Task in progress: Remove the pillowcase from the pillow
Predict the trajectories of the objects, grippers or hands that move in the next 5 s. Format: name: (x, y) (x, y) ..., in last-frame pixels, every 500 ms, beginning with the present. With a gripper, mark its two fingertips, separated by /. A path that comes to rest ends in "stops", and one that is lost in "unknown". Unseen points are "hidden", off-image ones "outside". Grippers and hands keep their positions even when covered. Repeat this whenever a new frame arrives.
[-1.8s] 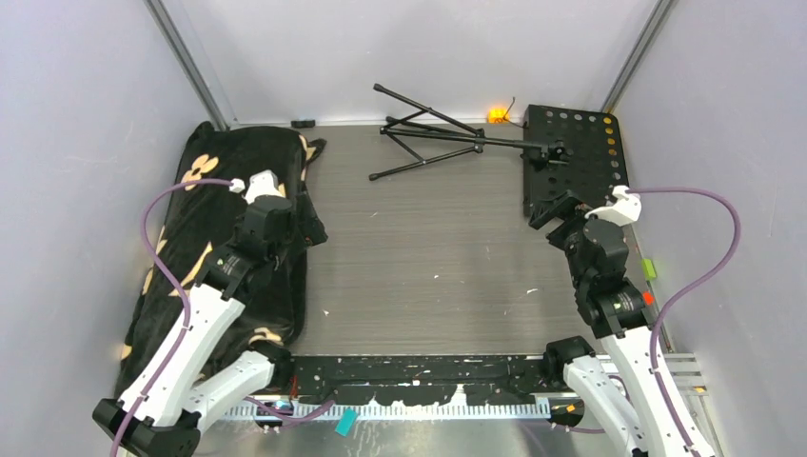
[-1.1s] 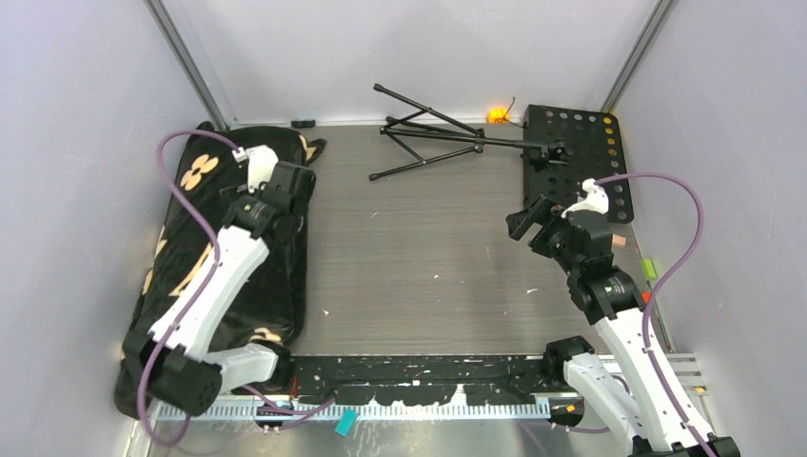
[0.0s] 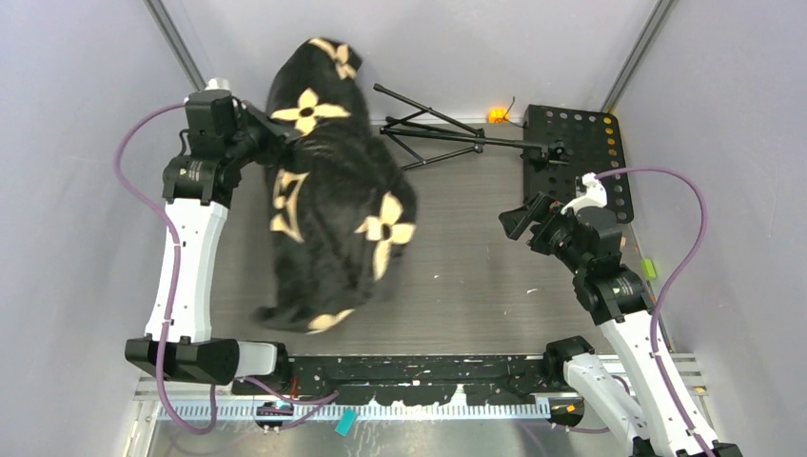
black flower-patterned pillowcase: (333, 192) (384, 212) (350, 227) (320, 244) (317, 244) (351, 211) (355, 200) (353, 199) (347, 198) stops
robot's left gripper: (299, 134)/(300, 133) (278, 153)/(306, 125) (250, 188)/(290, 169) (235, 216)/(279, 201) (262, 227)/(302, 213) (328, 212)/(364, 215) (372, 211)/(410, 231) (417, 201)/(448, 219) (375, 195)/(380, 195) (370, 193)/(372, 193) (336, 194)/(337, 194)
robot's right gripper: (502, 215)/(532, 226) (500, 217)/(529, 228) (476, 222)/(503, 233) (400, 258)/(427, 258) (383, 258)/(383, 258) (422, 154)/(438, 157) (458, 204)/(489, 208) (478, 223)/(509, 232) (453, 223)/(480, 234) (418, 200)/(443, 214) (404, 195)/(430, 209)

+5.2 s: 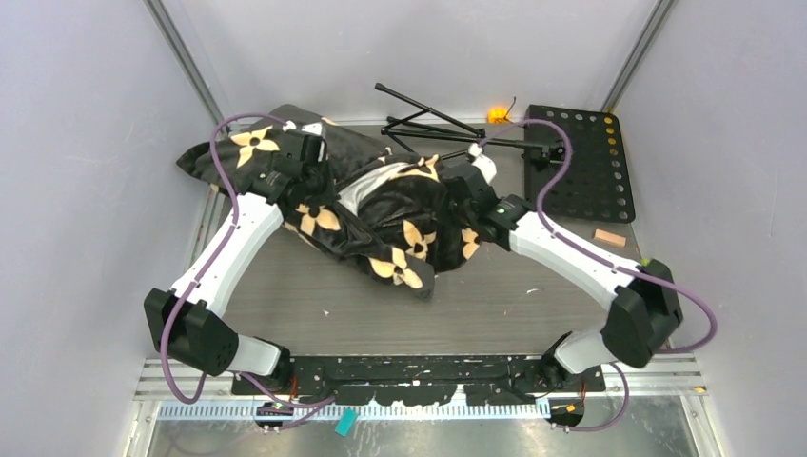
black flower-patterned pillowcase: (340, 197) (340, 198) (340, 198) (340, 199) (338, 201) (338, 205) (338, 205) (338, 205) (334, 206) (328, 210) (334, 217)
white pillow: (349, 194) (349, 195) (349, 196) (351, 196) (352, 200) (352, 203) (352, 204) (352, 205) (351, 207) (349, 213) (350, 217)
robot's left gripper: (335, 196)/(336, 196) (335, 206)/(336, 206) (334, 210)/(334, 210) (334, 211)/(334, 211) (334, 216)/(338, 216) (385, 195)/(410, 209) (410, 199)/(438, 216) (394, 202)/(425, 216) (398, 204)/(399, 205) (380, 212)/(382, 212) (384, 222)/(385, 223)
robot's right gripper: (434, 210)/(435, 211) (463, 231)/(481, 240) (430, 167)/(460, 182) (432, 225)/(457, 235) (444, 248)/(446, 248) (440, 245)/(442, 245) (444, 249)/(445, 250) (445, 253)/(446, 253) (454, 248)/(455, 249) (449, 233)/(468, 238) (427, 228)/(457, 221)

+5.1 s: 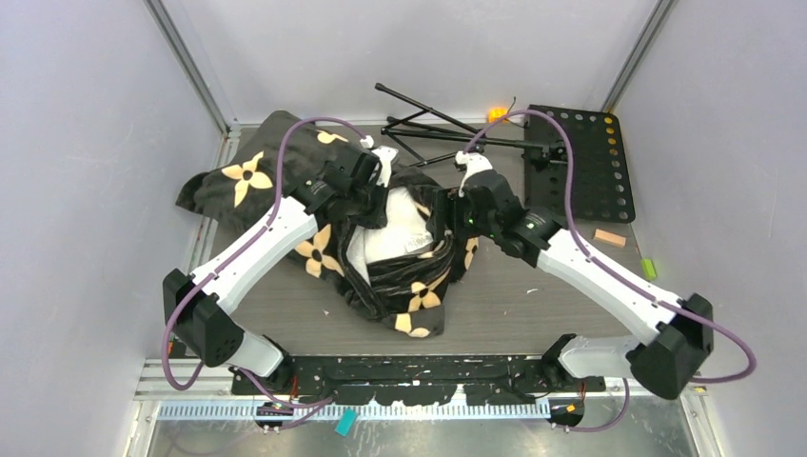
black flower-patterned pillowcase: (335, 218) (334, 222) (332, 226) (334, 227) (339, 229) (340, 231) (342, 226) (350, 208) (367, 189) (376, 183) (376, 183)
white pillow: (351, 218) (353, 222) (353, 225) (355, 226) (359, 228) (360, 228) (367, 221) (388, 205) (412, 197) (420, 202) (420, 202)
robot's left gripper: (384, 223)/(386, 223) (382, 223)/(384, 223) (379, 224)/(381, 225) (393, 221)/(395, 221) (399, 225)/(410, 230) (427, 261)/(440, 277) (419, 290)/(421, 292) (410, 325)/(411, 326) (382, 272)/(383, 272) (393, 273)/(394, 274) (383, 251)/(400, 258)
robot's right gripper: (429, 226)/(460, 220) (486, 218)/(491, 220) (459, 229)/(475, 239) (452, 201)/(470, 209) (446, 215)/(447, 215) (443, 212)/(443, 213) (439, 185)/(440, 186) (464, 151)/(464, 152) (515, 134)/(516, 137) (537, 139)/(557, 165) (462, 221)/(488, 234)

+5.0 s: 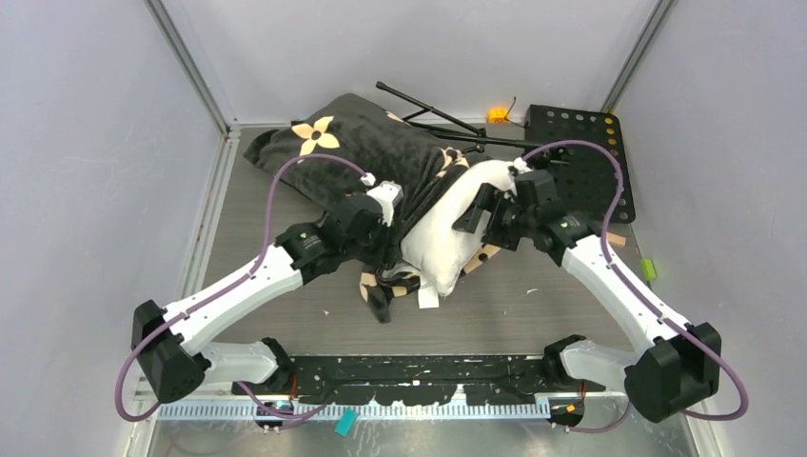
black flower-patterned pillowcase: (376, 183) (375, 183) (375, 190) (384, 196) (383, 198) (377, 199) (375, 199) (385, 206) (388, 217) (382, 222) (382, 222)
white pillow: (420, 202) (416, 202) (438, 199) (451, 204) (452, 207) (448, 209) (446, 212) (457, 217) (462, 224) (456, 228) (457, 229)
robot's left gripper: (384, 248)/(401, 255) (395, 216)/(417, 226) (371, 200)/(372, 200) (336, 212)/(343, 208) (311, 226)/(340, 214) (322, 255)/(346, 234) (336, 240)/(348, 219) (332, 211)/(332, 210) (292, 214)/(292, 214) (276, 183)/(304, 161) (323, 145)/(354, 135)
robot's right gripper: (457, 225)/(484, 237) (457, 235)/(464, 237) (492, 224)/(493, 224) (511, 229)/(512, 230) (511, 230)/(513, 230) (508, 236)/(509, 237) (507, 238)/(508, 239) (521, 240)/(523, 241) (544, 242)/(545, 244) (536, 209)/(565, 230) (527, 182)/(556, 202)

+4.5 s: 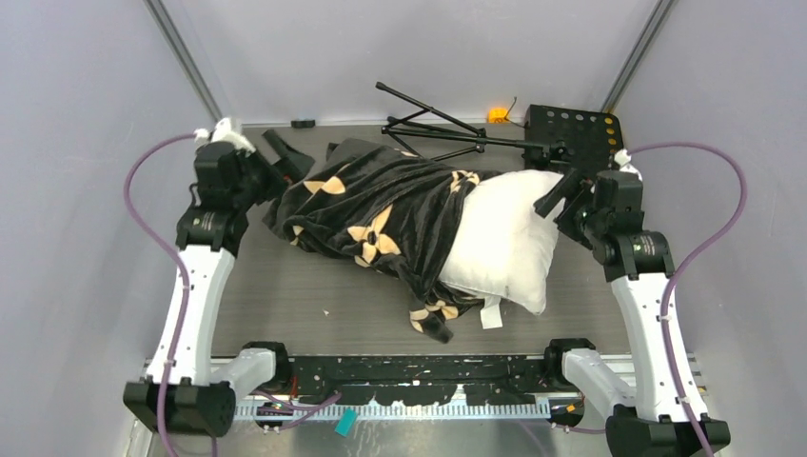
black flower-patterned pillowcase: (382, 222) (382, 222) (382, 222) (373, 232) (365, 239) (370, 233) (376, 228) (376, 228) (374, 225) (367, 215) (358, 199)
white pillow: (456, 228) (457, 229) (458, 230) (457, 232) (457, 233) (458, 225) (456, 218) (456, 218) (455, 214) (452, 205) (461, 190)
robot's left gripper: (283, 178)/(312, 159) (326, 144)/(356, 135) (372, 157)/(388, 156) (322, 161)/(322, 161) (271, 165)/(271, 165) (267, 162)/(278, 150) (310, 202)/(344, 192) (304, 270)/(336, 257) (311, 277)/(327, 269) (270, 225)/(270, 225) (225, 169)/(226, 168)
robot's right gripper: (538, 204)/(568, 224) (524, 185)/(553, 205) (520, 204)/(536, 215) (536, 204)/(537, 205) (545, 203)/(546, 203) (544, 186)/(567, 208) (534, 206)/(560, 229) (512, 248)/(535, 271) (512, 246)/(523, 257) (534, 222)/(535, 222) (561, 172)/(562, 173)

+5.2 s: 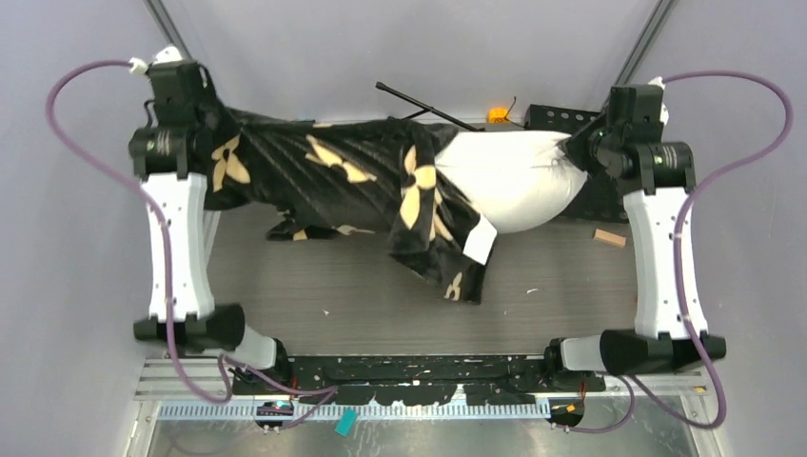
black flower-patterned pillowcase: (357, 186) (363, 219) (355, 257) (353, 263) (353, 261) (343, 229) (343, 206) (340, 187) (345, 160) (348, 148) (351, 145)
white pillow: (467, 178) (458, 211) (451, 254) (450, 259) (450, 259) (432, 243) (425, 211) (424, 191) (430, 162) (434, 149) (435, 145)
robot's left gripper: (230, 124)/(231, 124) (271, 159)/(301, 142) (290, 198)/(322, 186) (351, 259)/(377, 260) (353, 278)/(382, 281) (361, 261)/(385, 269) (343, 260)/(375, 263) (378, 232)/(396, 236) (389, 175)/(390, 175) (393, 154)/(394, 154) (376, 154)/(402, 154)
robot's right gripper: (563, 147)/(564, 148) (532, 150)/(560, 174) (508, 193)/(537, 210) (454, 272)/(485, 268) (441, 301)/(452, 296) (406, 245)/(406, 245) (414, 179)/(414, 179) (422, 157)/(424, 161) (472, 138)/(504, 150) (497, 162)/(533, 170) (485, 163)/(487, 164)

